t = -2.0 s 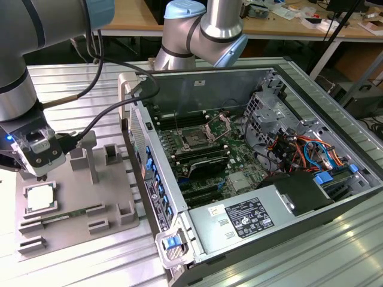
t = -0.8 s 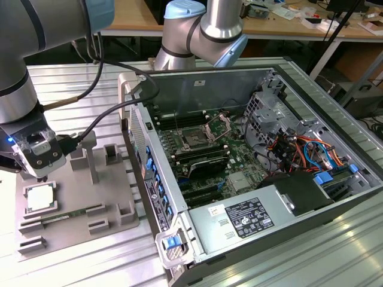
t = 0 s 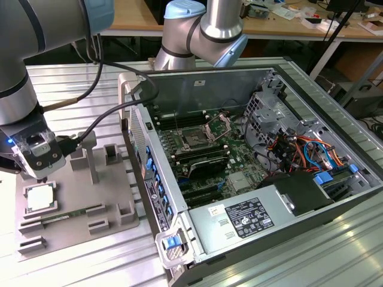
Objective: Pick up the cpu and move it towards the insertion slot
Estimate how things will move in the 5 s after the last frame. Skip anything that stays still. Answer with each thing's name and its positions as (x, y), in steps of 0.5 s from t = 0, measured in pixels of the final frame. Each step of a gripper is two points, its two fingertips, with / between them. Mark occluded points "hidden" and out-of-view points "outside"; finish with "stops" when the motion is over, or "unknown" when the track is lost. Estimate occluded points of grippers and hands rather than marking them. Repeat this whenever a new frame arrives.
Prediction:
gripper: (44, 178)/(44, 178) (44, 178)/(44, 178) (44, 179)/(44, 179) (45, 180)/(44, 180) (45, 180)/(44, 180) (45, 181)/(45, 181) (45, 181)/(45, 181) (45, 182)/(45, 182) (44, 183)/(44, 183) (43, 184)/(43, 184) (42, 186)/(42, 186)

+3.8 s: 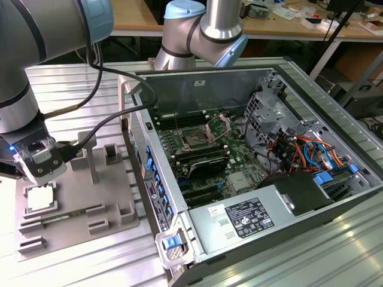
gripper: (45, 182)/(44, 182) (43, 184)/(43, 184) (43, 186)/(42, 186) (41, 187)/(40, 187) (40, 188)/(40, 188) (39, 189)/(39, 189) (39, 191)/(38, 191) (39, 192)/(38, 192) stops

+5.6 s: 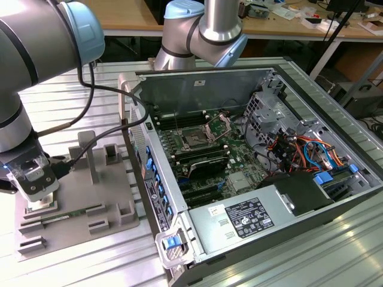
gripper: (40, 195)/(40, 196) (40, 196)/(40, 196) (41, 196)/(39, 196) (49, 194)/(32, 198) (53, 192)/(27, 199) (53, 192)/(27, 199) (53, 192)/(27, 199) (53, 193)/(27, 200) (54, 193)/(27, 200) (57, 191)/(23, 201) (57, 192)/(23, 201)

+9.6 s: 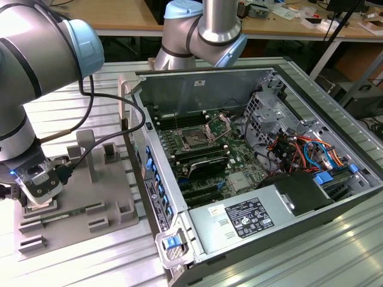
square silver CPU: (39, 197) (39, 196) (38, 194) (37, 193) (37, 192) (36, 191) (36, 190) (35, 189) stops
gripper: (54, 194)/(28, 201) (54, 193)/(28, 200) (53, 192)/(27, 199) (52, 190)/(26, 197) (52, 189)/(25, 196) (51, 188)/(25, 195) (51, 187)/(24, 194) (51, 186)/(24, 193) stops

